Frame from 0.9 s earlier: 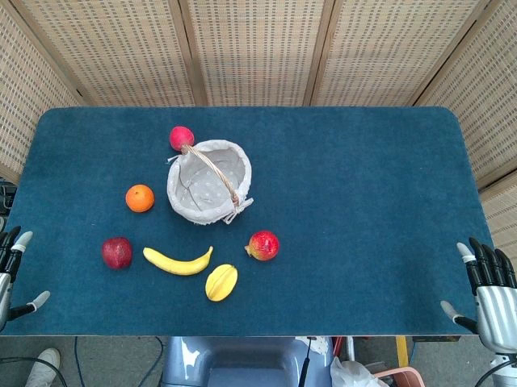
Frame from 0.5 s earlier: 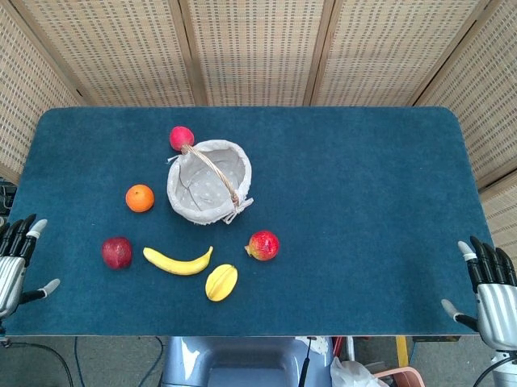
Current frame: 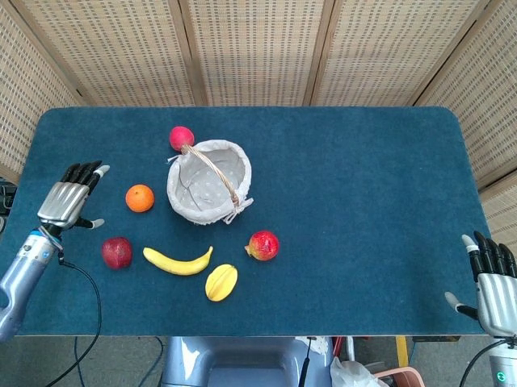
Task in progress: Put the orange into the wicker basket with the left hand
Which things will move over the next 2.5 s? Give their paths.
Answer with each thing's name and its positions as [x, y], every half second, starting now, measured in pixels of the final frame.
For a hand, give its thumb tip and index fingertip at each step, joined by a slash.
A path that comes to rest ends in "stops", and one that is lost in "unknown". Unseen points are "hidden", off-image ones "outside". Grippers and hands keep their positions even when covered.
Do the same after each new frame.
orange: [140, 198] [140, 198] [140, 184] [159, 177] [190, 185] [208, 201]
left robot hand: [103, 222]/[108, 167] [134, 216]/[144, 173] [139, 200]/[143, 168] [157, 196]/[161, 159] [166, 202]/[171, 149] [117, 215]/[107, 151]

